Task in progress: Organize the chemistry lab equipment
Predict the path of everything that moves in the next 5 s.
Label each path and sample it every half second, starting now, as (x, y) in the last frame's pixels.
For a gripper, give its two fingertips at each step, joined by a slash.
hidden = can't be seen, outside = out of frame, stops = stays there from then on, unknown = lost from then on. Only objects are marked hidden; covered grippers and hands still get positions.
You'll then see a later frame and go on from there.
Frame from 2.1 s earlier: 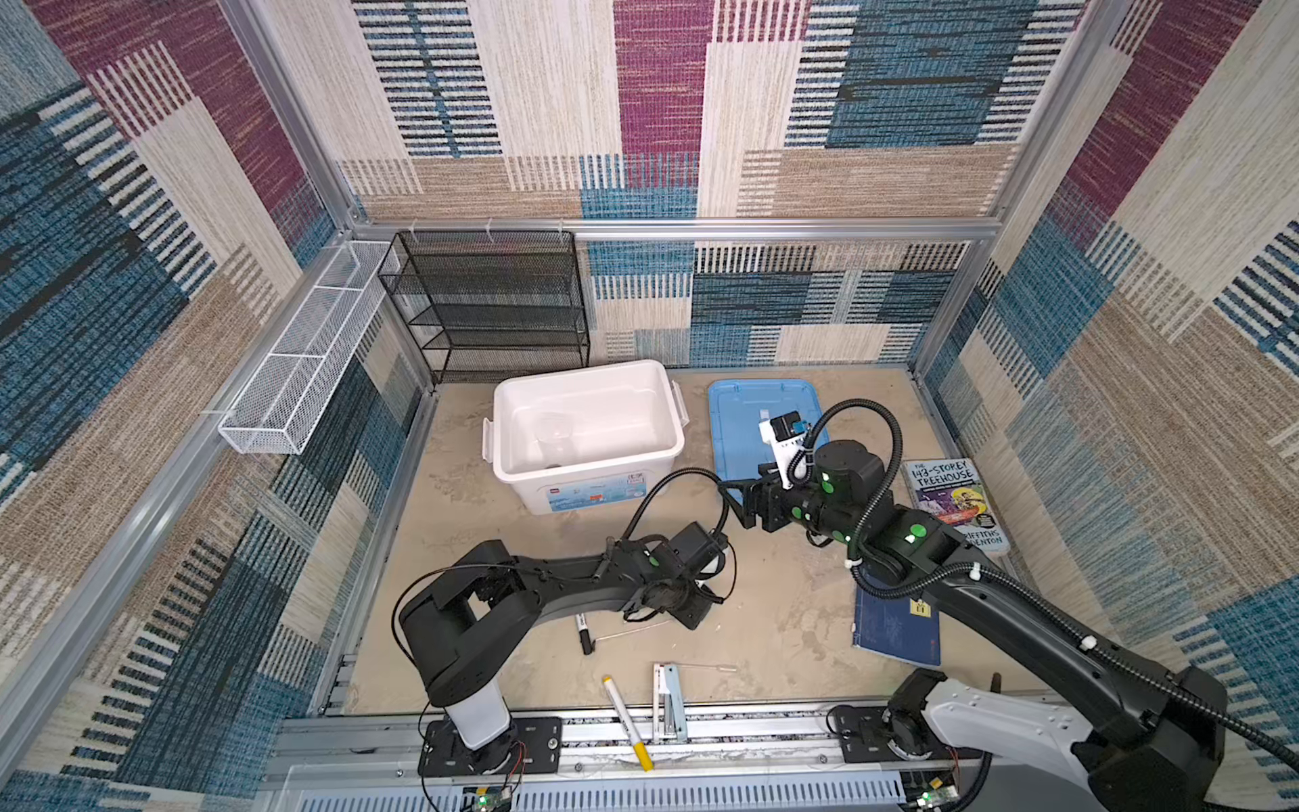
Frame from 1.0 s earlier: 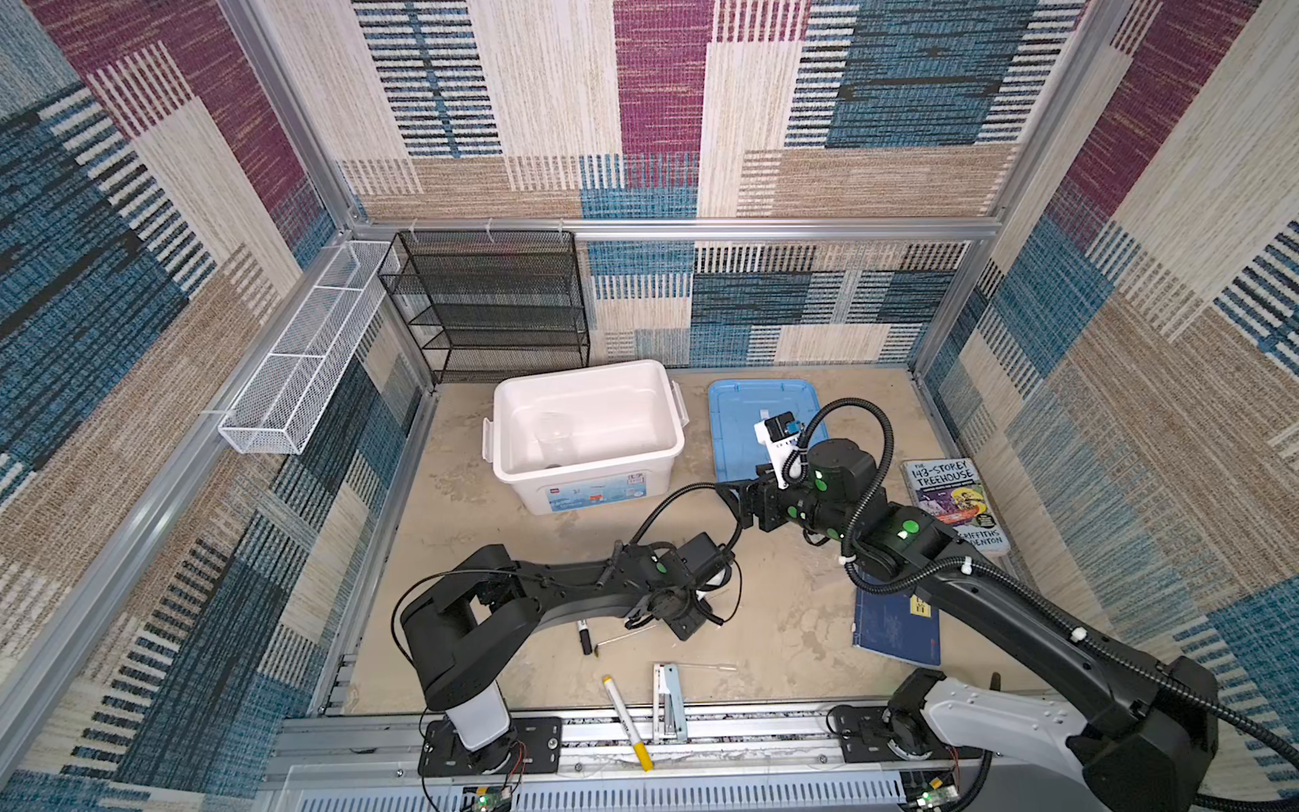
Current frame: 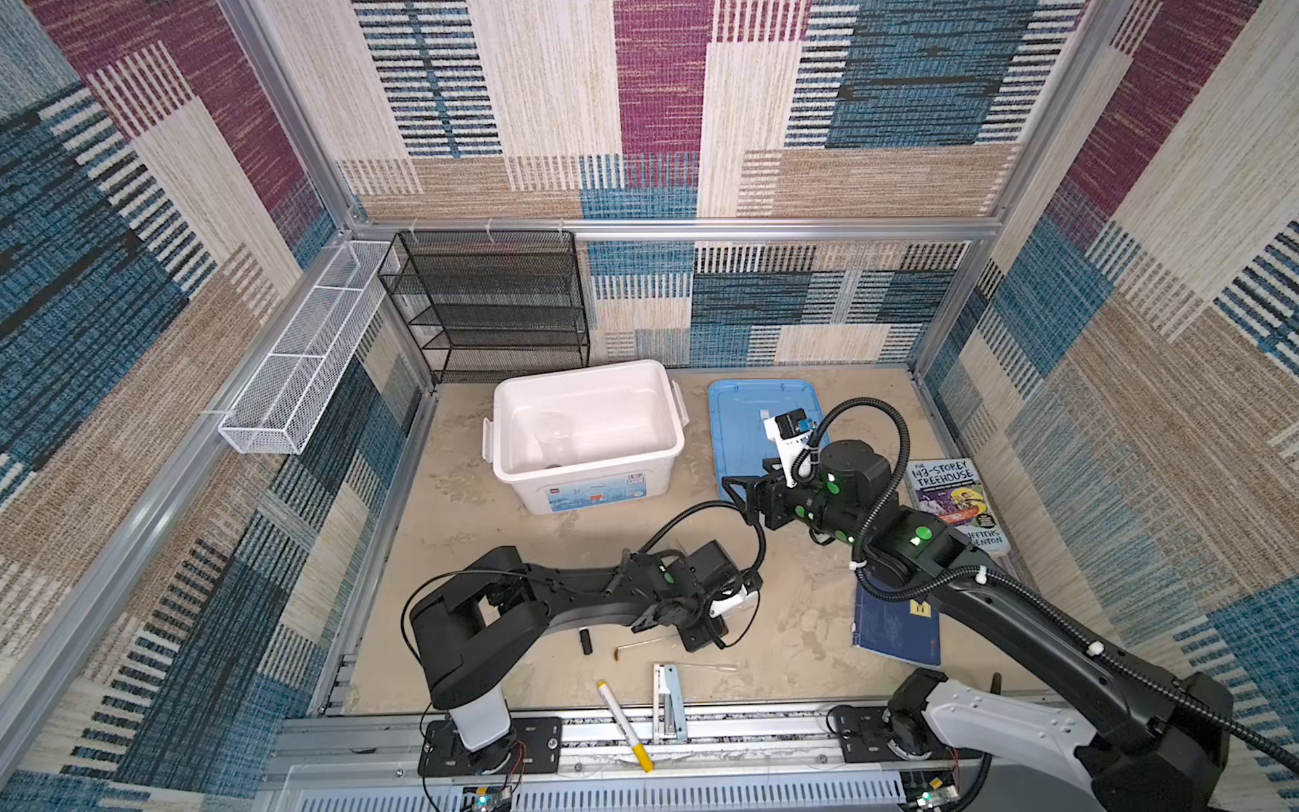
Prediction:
robot's left gripper: (711, 625)/(712, 626) (702, 625)/(707, 637) (690, 624)/(698, 638) (699, 634)/(699, 635) (697, 632)/(697, 633) (699, 621)/(699, 623) (670, 537)/(670, 539) (626, 446)/(626, 448) (616, 424)/(616, 425) (622, 449)/(622, 450) (628, 470)/(628, 471)
robot's right gripper: (723, 481)/(762, 464) (723, 481)/(762, 464) (723, 480)/(761, 462) (723, 478)/(762, 460) (721, 477)/(759, 459) (733, 451)/(770, 434) (743, 433)/(781, 412) (716, 445)/(746, 415) (686, 433)/(712, 403) (673, 431)/(699, 402) (668, 433)/(694, 406)

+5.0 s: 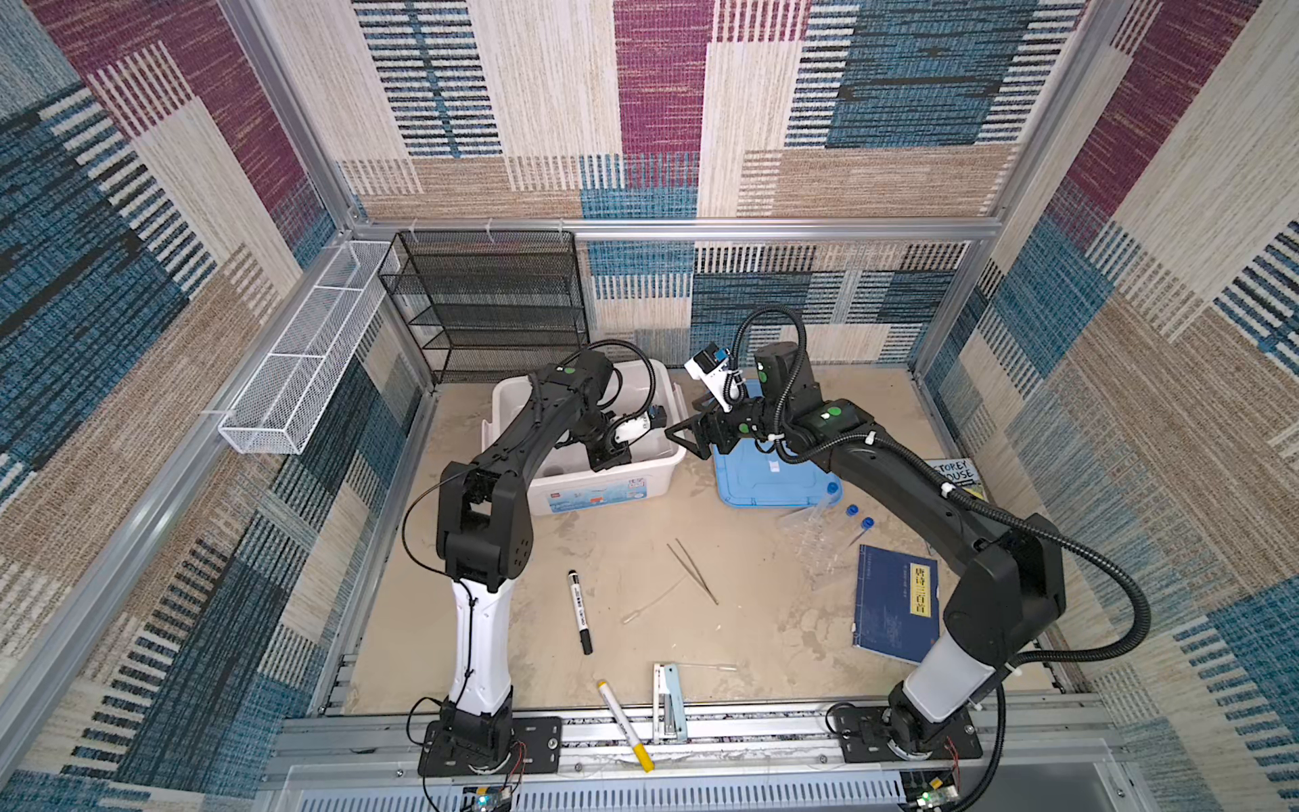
robot's left gripper: (627, 467)/(627, 468) (623, 455)/(623, 456) (619, 443)/(620, 444) (623, 460)/(624, 461) (619, 455)/(624, 465) (608, 422)/(619, 447) (584, 363)/(626, 397) (628, 481)/(671, 478) (669, 542)/(701, 534) (677, 554)/(704, 545) (677, 558)/(699, 550)
robot's right gripper: (668, 432)/(694, 405) (664, 437)/(689, 411) (662, 438)/(687, 412) (658, 440)/(682, 416) (656, 439)/(681, 416) (663, 433)/(692, 409) (696, 425)/(736, 401) (739, 464)/(783, 448) (748, 501)/(791, 490) (751, 507)/(795, 497) (752, 510)/(796, 499)

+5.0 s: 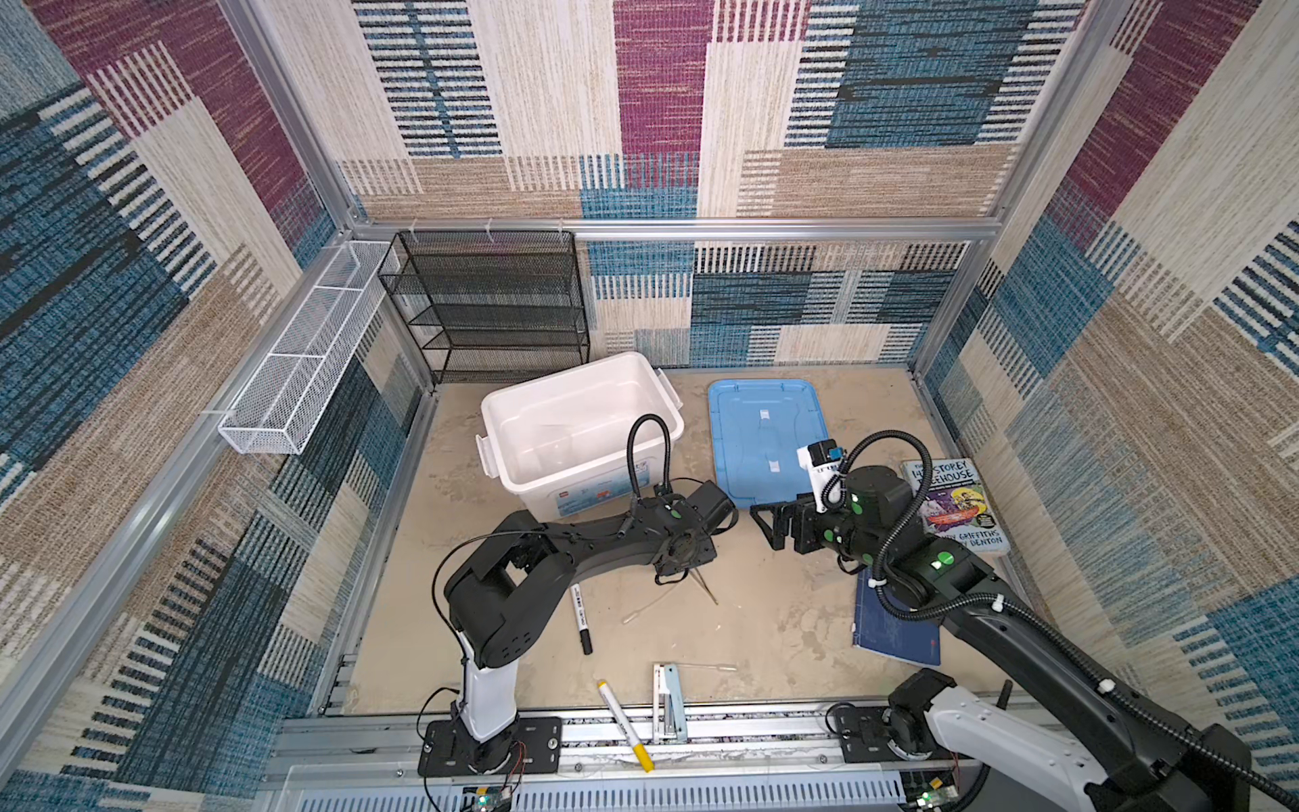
metal tweezers: (692, 570) (696, 572) (700, 570) (705, 567) (708, 566) (684, 477) (610, 420) (618, 424) (621, 441) (614, 441) (611, 448)
robot's left gripper: (677, 558)/(699, 550) (688, 554)/(695, 552) (697, 550)/(713, 546) (701, 557)/(712, 556) (708, 556)/(710, 556) (687, 454)/(689, 454) (612, 400)/(614, 400) (623, 413)/(624, 414) (626, 444)/(627, 444) (620, 427)/(621, 427) (612, 445)/(613, 445)
robot's right gripper: (752, 510)/(796, 499) (753, 512)/(798, 501) (755, 512)/(800, 502) (762, 506)/(810, 495) (765, 501)/(814, 491) (760, 452)/(810, 441) (687, 382)/(731, 367) (652, 377)/(688, 365) (656, 405)/(691, 395) (655, 402)/(692, 392) (665, 403)/(703, 391)

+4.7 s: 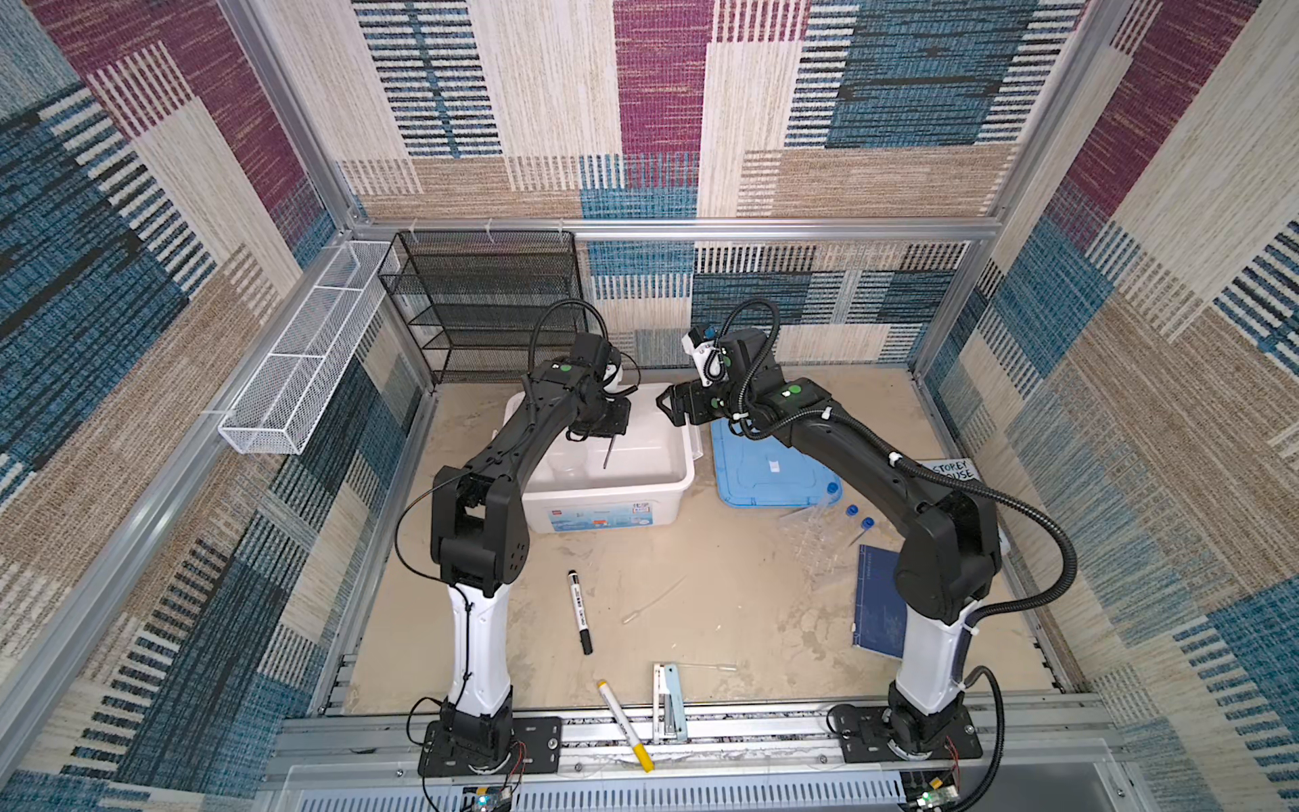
metal tweezers: (611, 441) (611, 453) (613, 454) (615, 460) hidden (621, 465) hidden hidden (621, 465) stops
robot's left gripper: (618, 429)/(619, 429) (614, 443)/(615, 443) (617, 449)/(618, 449) (615, 456)/(617, 456) (619, 463)/(620, 463) (614, 461)/(626, 463) (601, 428)/(639, 434) (591, 485)/(636, 496) (615, 583)/(644, 595) (626, 598)/(645, 606) (628, 605)/(643, 613)
robot's right gripper: (659, 401)/(697, 390) (664, 402)/(703, 389) (667, 405)/(706, 392) (668, 407)/(707, 393) (671, 408)/(710, 395) (676, 412)/(715, 398) (685, 407)/(728, 389) (712, 488)/(749, 460) (702, 538)/(733, 511) stops

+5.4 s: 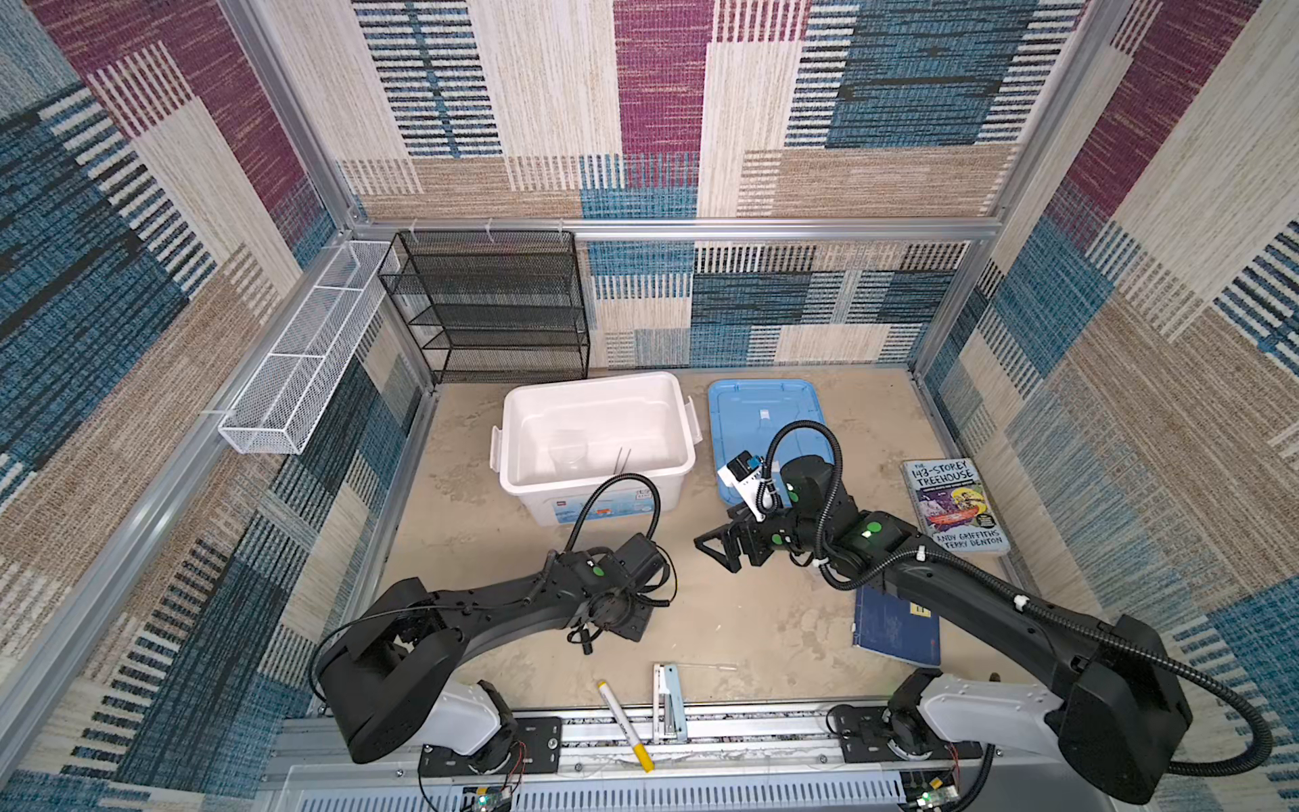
robot's left gripper: (625, 615)/(636, 620) (632, 612)/(635, 614) (643, 535)/(648, 536) (650, 440)/(654, 439) (658, 434)/(662, 433) (666, 458)/(669, 457) (669, 464)/(673, 463) (667, 473)/(674, 471) (661, 478)/(677, 472) (647, 461)/(683, 451) (634, 428)/(677, 426)
robot's right gripper: (696, 543)/(727, 515) (700, 533)/(733, 506) (694, 476)/(729, 450) (683, 424)/(725, 405) (687, 407)/(729, 399) (685, 420)/(727, 412) (684, 423)/(727, 415) (682, 431)/(724, 422) (682, 433)/(725, 424) (691, 427)/(734, 418) (722, 448)/(765, 433)

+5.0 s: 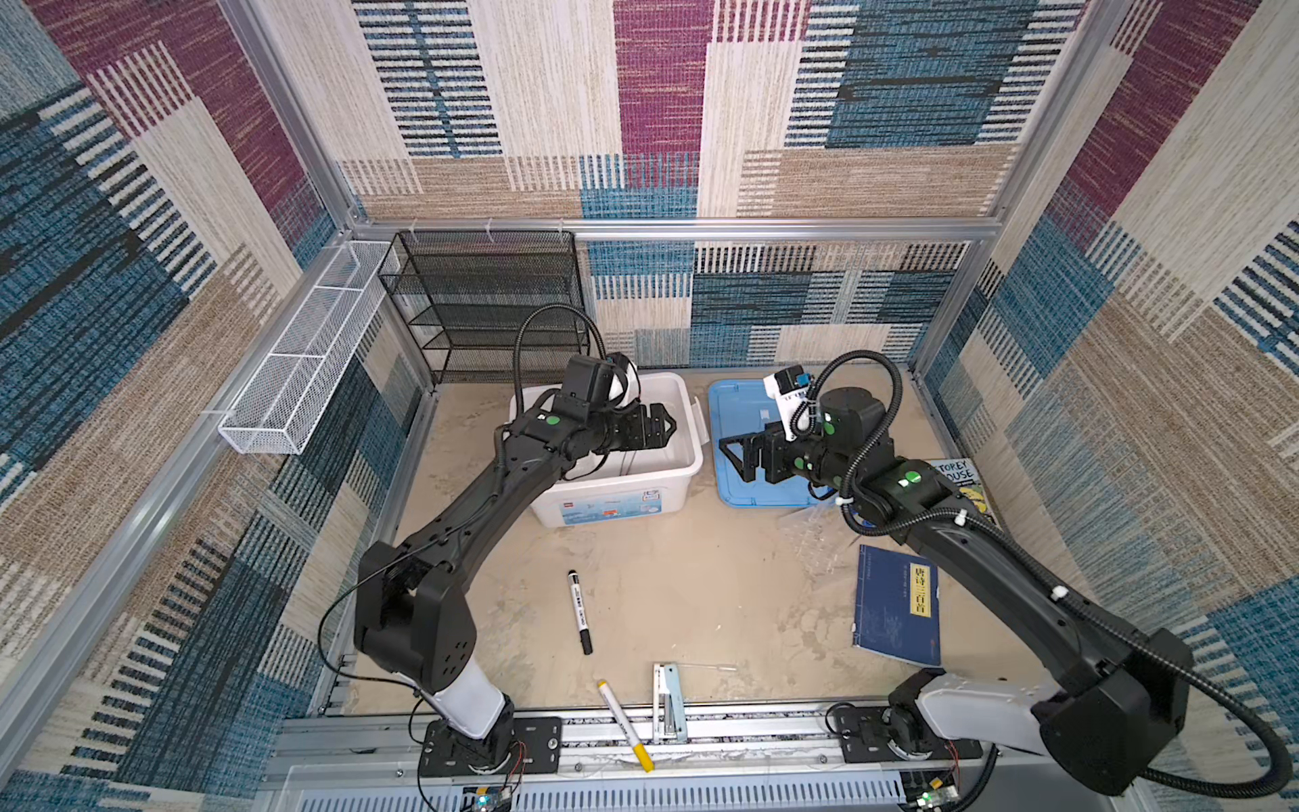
thin glass rod: (708, 666) (708, 666) (708, 666) hidden hidden hidden hidden hidden hidden (662, 443) (662, 422)
robot's left gripper: (633, 430)/(676, 426) (678, 505)/(707, 541) (700, 603)/(715, 640) (713, 641)/(720, 672) (716, 650)/(722, 675) (725, 652)/(730, 672) (716, 638)/(719, 648) (696, 588)/(699, 594) (692, 505)/(695, 508) (670, 412)/(676, 413) (667, 380)/(669, 380)
robot's right gripper: (720, 444)/(764, 429) (736, 524)/(774, 511) (737, 548)/(771, 541) (737, 550)/(771, 544) (739, 540)/(775, 534) (738, 536)/(774, 530) (735, 528)/(771, 522) (734, 513)/(770, 506) (730, 476)/(761, 460) (715, 421)/(747, 405) (698, 402)/(731, 390)

